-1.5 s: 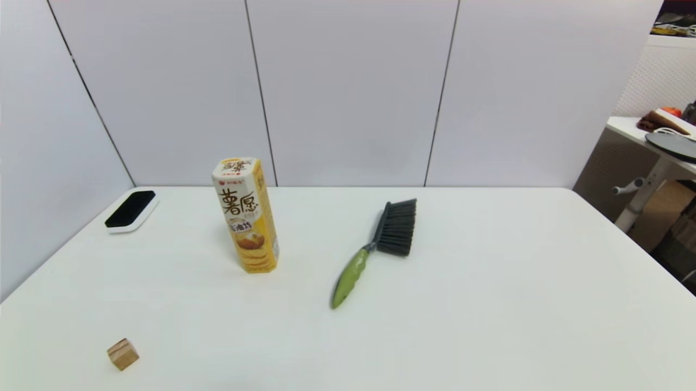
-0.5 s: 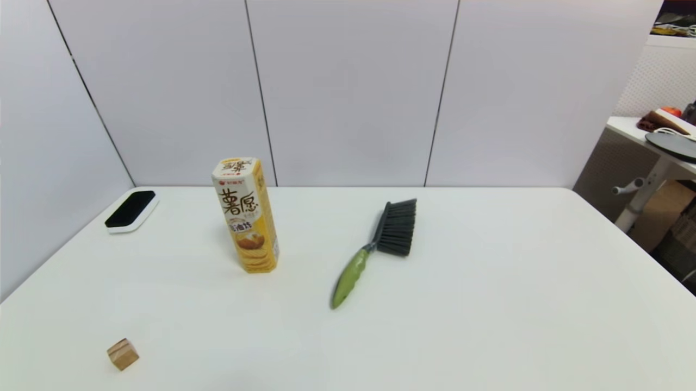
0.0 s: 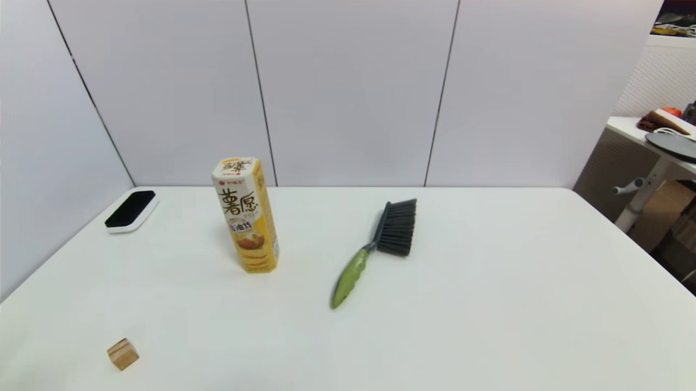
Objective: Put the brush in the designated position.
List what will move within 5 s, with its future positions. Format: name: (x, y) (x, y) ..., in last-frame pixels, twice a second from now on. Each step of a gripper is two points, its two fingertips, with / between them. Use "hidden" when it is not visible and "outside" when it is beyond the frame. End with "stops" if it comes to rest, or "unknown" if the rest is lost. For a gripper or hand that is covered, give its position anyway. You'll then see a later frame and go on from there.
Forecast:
green-handled brush with dark bristles: (376, 248) (376, 248) (376, 248) (376, 248) (376, 248) (376, 248) (376, 248) (377, 248) (379, 251) (369, 242) (264, 213)
black robot gripper: outside outside (397, 257)/(377, 251) (382, 282)/(350, 269) (383, 268)/(345, 256) (384, 267)/(346, 255) (383, 270)/(345, 258) (383, 275)/(348, 262) (369, 270)/(355, 262) (357, 256)/(345, 248) (254, 229)/(240, 224)

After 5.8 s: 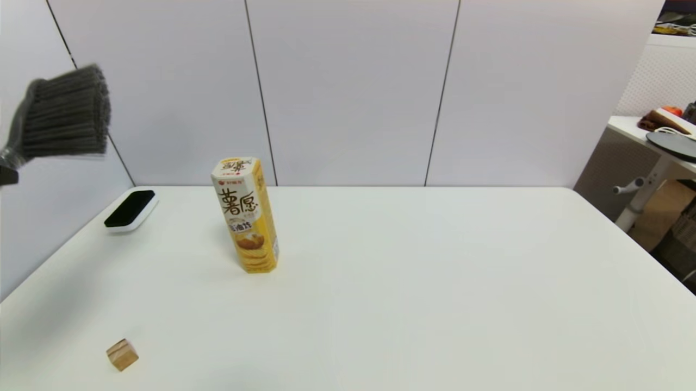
green-handled brush with dark bristles: (22, 152) (107, 294) (128, 325) (139, 324) (156, 318) (170, 315) (172, 327) (175, 336) (180, 339) stops
black robot gripper: (19, 177)/(0, 177) (96, 320)/(72, 314) (115, 353)/(91, 345) (133, 350)/(109, 344) (150, 346)/(128, 339) (164, 344)/(143, 338) (165, 354)/(143, 348) (168, 363)/(146, 356) (173, 368)/(151, 362) (191, 354)/(137, 347) (167, 167)/(126, 168)

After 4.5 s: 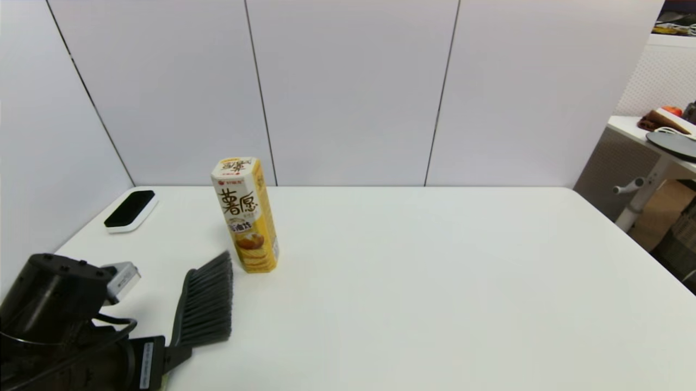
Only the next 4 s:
black robot gripper: (193, 352)/(135, 345) (165, 153)/(126, 155) (125, 236)/(103, 237) (84, 340)/(79, 339) outside outside outside outside outside

